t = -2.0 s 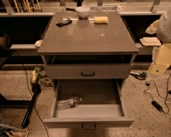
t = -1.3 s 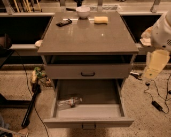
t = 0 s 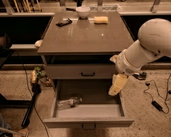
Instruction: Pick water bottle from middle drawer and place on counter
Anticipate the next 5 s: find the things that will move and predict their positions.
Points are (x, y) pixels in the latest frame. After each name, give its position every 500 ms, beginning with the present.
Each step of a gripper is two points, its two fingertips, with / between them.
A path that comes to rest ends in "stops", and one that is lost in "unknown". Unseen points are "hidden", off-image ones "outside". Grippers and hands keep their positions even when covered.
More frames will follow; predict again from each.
robot gripper: (110, 94)/(110, 59) (102, 100)/(103, 68) (95, 104)/(95, 76) (90, 107)/(90, 81) (88, 108)/(88, 83) (85, 110)/(85, 85) (78, 111)/(79, 88) (74, 113)/(75, 91) (70, 115)/(72, 93) (69, 112)/(69, 98) (70, 110)/(71, 99)

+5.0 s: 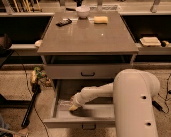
clear plastic water bottle: (70, 105) (75, 102) (82, 99) (83, 95) (83, 90) (88, 86) (94, 82) (98, 68) (103, 54) (101, 51) (95, 40)
robot gripper: (70, 110)/(71, 99) (76, 108)/(76, 98) (83, 105)/(83, 94) (83, 100)/(83, 90) (83, 96)/(84, 86) (88, 92)/(89, 81) (94, 88)/(94, 77) (98, 75)/(99, 63) (104, 61)/(104, 48) (102, 58)/(102, 45) (97, 47)/(95, 34)

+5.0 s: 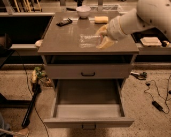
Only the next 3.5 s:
clear plastic water bottle: (95, 40) (86, 33) (80, 30) (78, 31) (77, 32) (78, 32) (79, 32) (80, 31)
robot gripper: (97, 47)/(95, 34) (88, 39)/(86, 26) (82, 36)/(80, 23) (80, 37)/(78, 24) (79, 38)/(77, 26) (78, 37)/(79, 27) (78, 38)/(80, 28) (79, 38)/(81, 28)

